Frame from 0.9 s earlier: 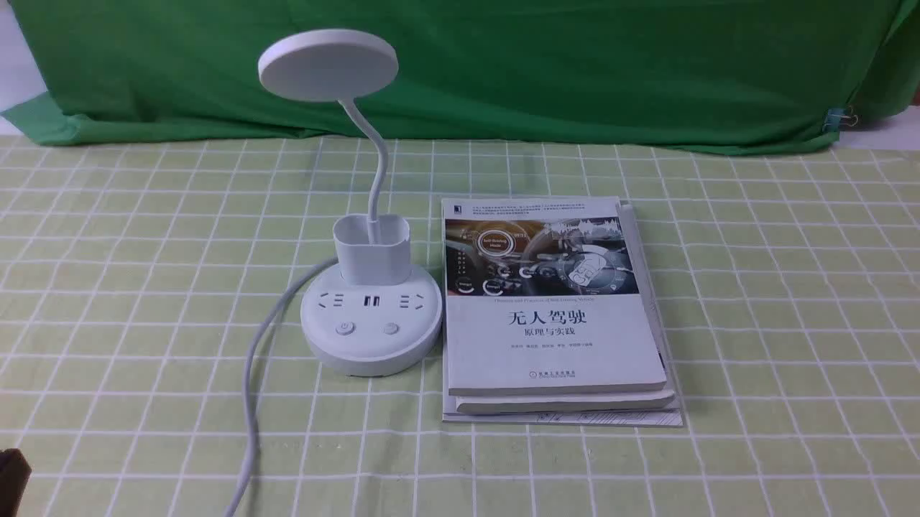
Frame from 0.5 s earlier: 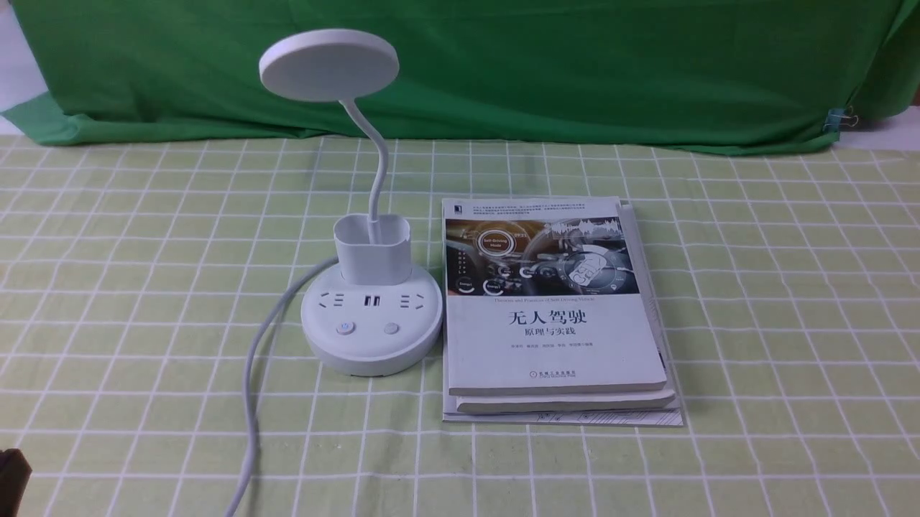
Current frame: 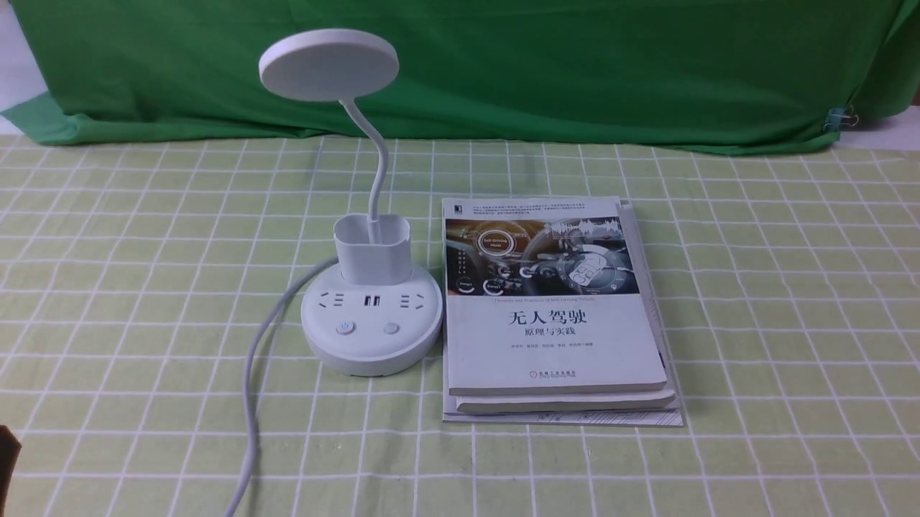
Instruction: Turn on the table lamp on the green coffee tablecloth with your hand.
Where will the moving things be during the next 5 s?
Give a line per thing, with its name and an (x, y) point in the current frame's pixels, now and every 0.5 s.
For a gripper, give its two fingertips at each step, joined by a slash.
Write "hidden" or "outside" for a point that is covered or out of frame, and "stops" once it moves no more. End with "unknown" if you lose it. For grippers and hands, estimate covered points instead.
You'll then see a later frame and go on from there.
robot's left gripper: outside outside outside (93, 323)/(96, 322) (291, 330)/(293, 331) (387, 310)/(389, 311) (397, 311)/(398, 311) (399, 316)/(401, 317) (395, 298)/(397, 299) (394, 309)/(396, 310) (398, 316)/(400, 316)

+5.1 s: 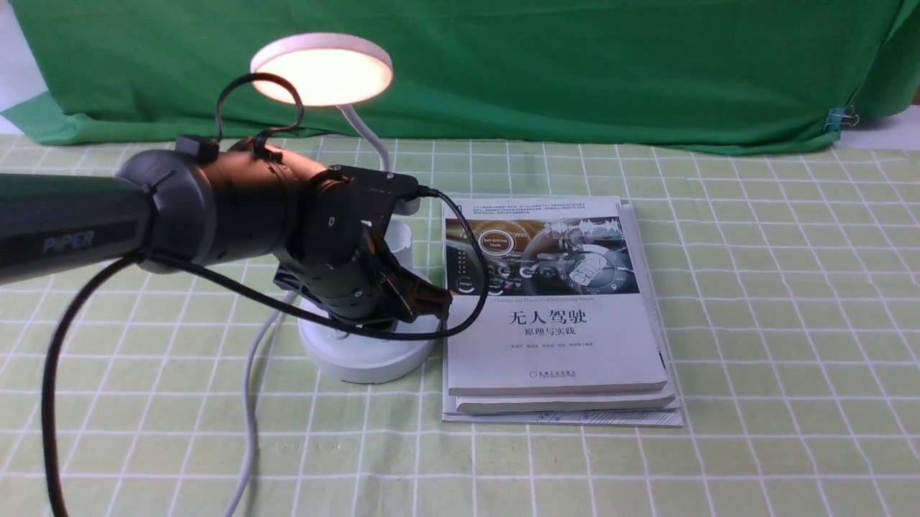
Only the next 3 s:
robot's left gripper: (391, 318)/(393, 319) (283, 363)/(286, 363) (108, 431)/(111, 432) (21, 433)/(25, 434) outside outside outside

